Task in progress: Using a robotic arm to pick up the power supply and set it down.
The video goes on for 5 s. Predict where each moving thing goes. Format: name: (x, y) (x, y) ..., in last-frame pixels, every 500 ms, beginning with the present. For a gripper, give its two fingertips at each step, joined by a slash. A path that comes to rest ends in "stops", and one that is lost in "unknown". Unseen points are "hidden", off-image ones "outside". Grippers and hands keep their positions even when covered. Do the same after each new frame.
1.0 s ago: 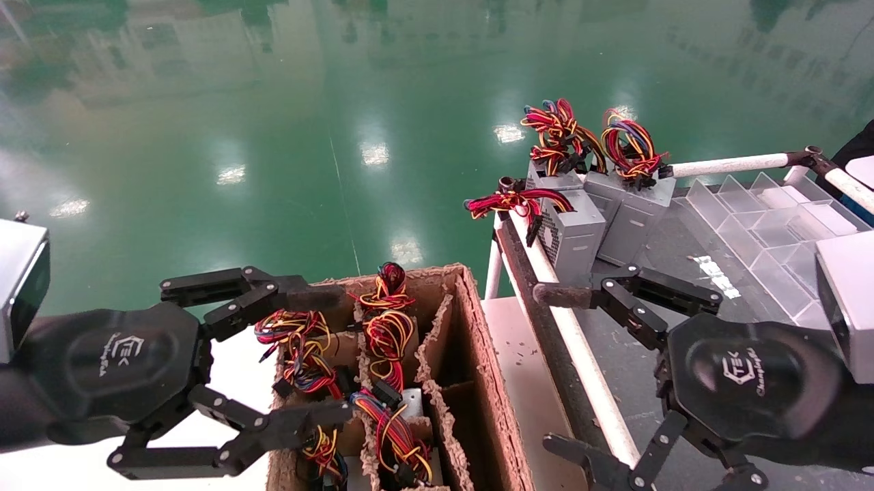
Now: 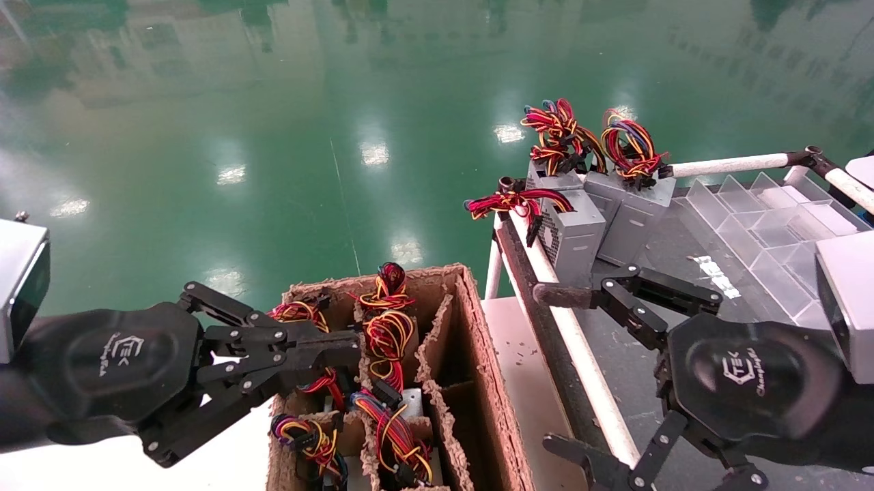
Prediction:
grey power supply with coloured cables: (402, 451) (402, 451) (402, 451) (402, 451) (402, 451) (402, 451) (402, 451) (405, 448) (421, 431) (453, 400) (547, 313)
robot's left gripper: (361, 359)/(361, 338) (361, 352)/(361, 344) (361, 362)/(360, 335) (352, 393)/(352, 309) (337, 423)/(339, 290) (330, 433)/(334, 285) stops
robot's right gripper: (527, 444)/(535, 321) (527, 442)/(535, 321) (521, 405)/(534, 317) (459, 441)/(474, 368) (389, 486)/(407, 411) (366, 478)/(384, 417) (357, 457)/(369, 423) (362, 428)/(366, 420) (380, 385)/(382, 382) (418, 305)/(419, 302) (513, 171)/(514, 167)

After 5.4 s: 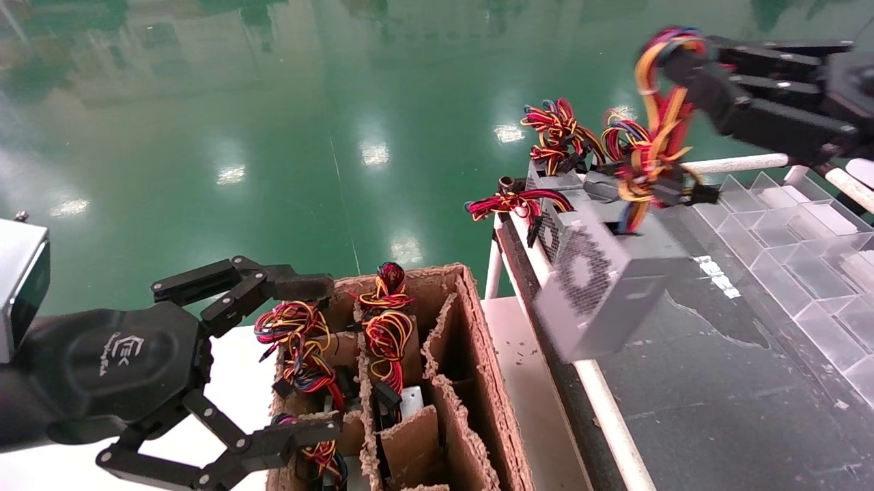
grey power supply with coloured cables: (621, 243) (643, 255) (637, 255) (640, 247) (638, 239) (628, 231) (628, 235) (625, 233) stops
robot's right gripper: (631, 87)/(632, 85) (675, 129)/(676, 127) (673, 138)/(675, 136) (678, 126)/(681, 124) (666, 120)/(668, 119) (643, 115)/(645, 114) (630, 126)/(632, 124) (633, 138)/(639, 133) (647, 149)/(667, 133) (653, 125)/(690, 95) (621, 153)/(658, 111)

